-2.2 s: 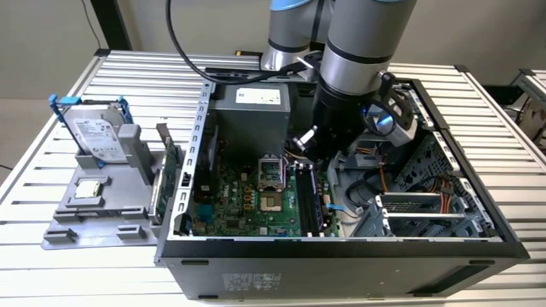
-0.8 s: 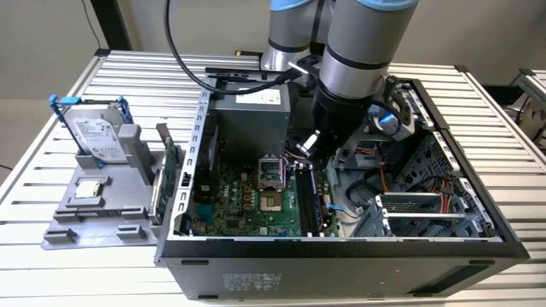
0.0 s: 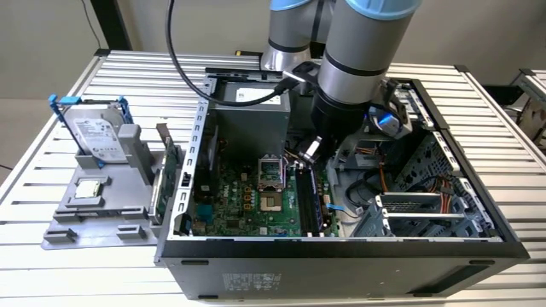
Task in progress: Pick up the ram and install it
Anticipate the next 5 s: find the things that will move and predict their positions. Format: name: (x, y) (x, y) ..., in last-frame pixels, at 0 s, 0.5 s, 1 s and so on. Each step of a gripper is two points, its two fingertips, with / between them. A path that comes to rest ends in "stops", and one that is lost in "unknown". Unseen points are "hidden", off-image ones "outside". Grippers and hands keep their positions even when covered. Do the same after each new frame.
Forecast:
gripper: (318, 169)/(318, 169) (317, 171)/(317, 171) (316, 173)/(316, 173) (315, 174)/(315, 174) (315, 174)/(315, 174) (316, 175)/(316, 175) (317, 175)/(317, 175) (316, 175)/(316, 175) (316, 176)/(316, 176) (318, 181)/(318, 181) (318, 188)/(318, 188)

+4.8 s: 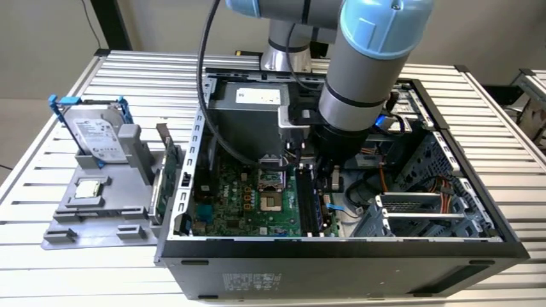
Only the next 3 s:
gripper: (318, 186)/(318, 186) (317, 189)/(317, 189) (317, 190)/(317, 190) (319, 184)/(319, 184) (322, 176)/(322, 176) (325, 168)/(325, 168) (326, 165)/(326, 165)

